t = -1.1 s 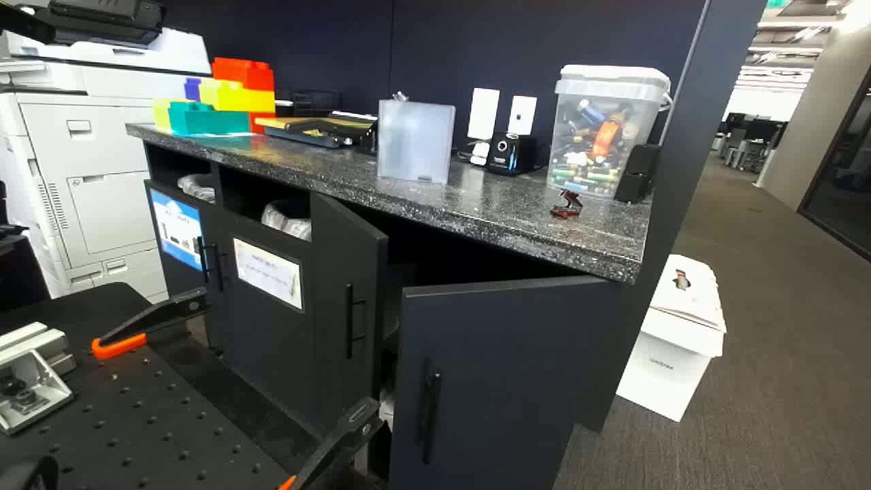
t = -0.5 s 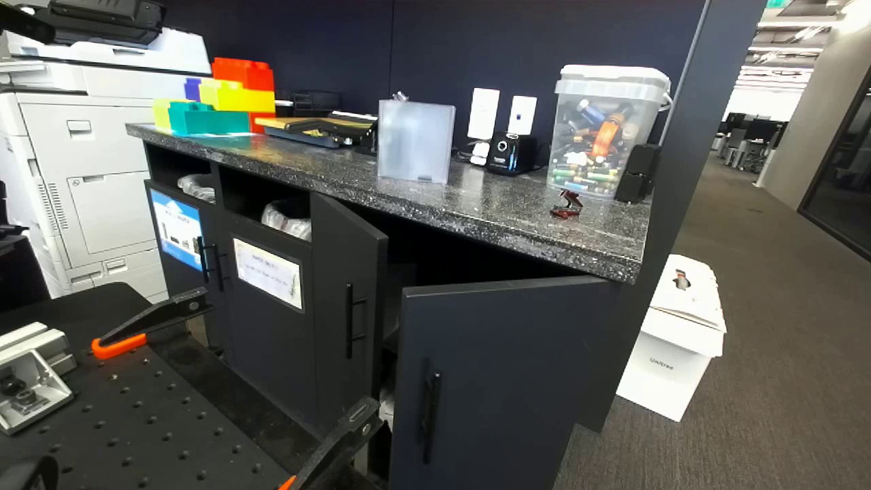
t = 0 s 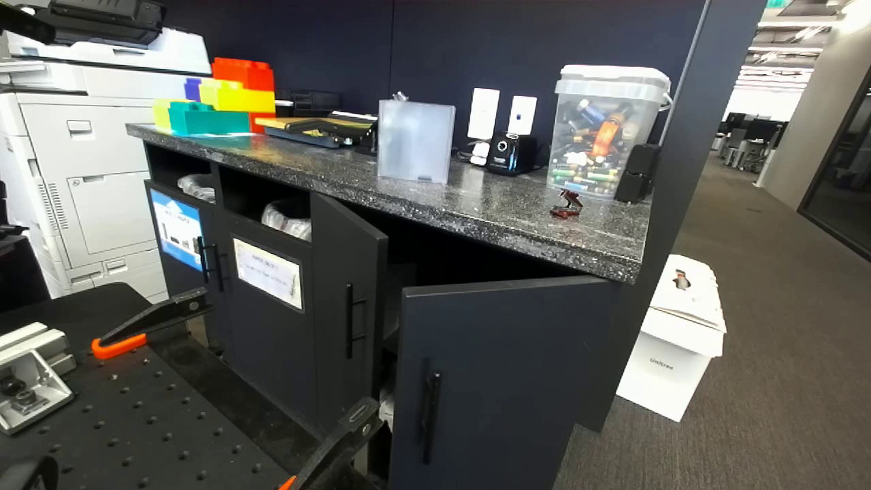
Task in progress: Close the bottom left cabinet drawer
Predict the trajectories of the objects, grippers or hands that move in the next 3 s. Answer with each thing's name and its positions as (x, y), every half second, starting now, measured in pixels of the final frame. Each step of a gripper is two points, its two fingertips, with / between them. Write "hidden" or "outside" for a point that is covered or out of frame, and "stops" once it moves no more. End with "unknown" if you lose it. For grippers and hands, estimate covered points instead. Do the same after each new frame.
black cabinet door with handle: (346, 336) (346, 336) (346, 336) (346, 336) (349, 336) (360, 333) (367, 331)
black robot gripper: outside outside outside (318, 307)/(314, 298) (370, 296)/(365, 288) (393, 283)/(388, 277) (401, 278)/(396, 272)

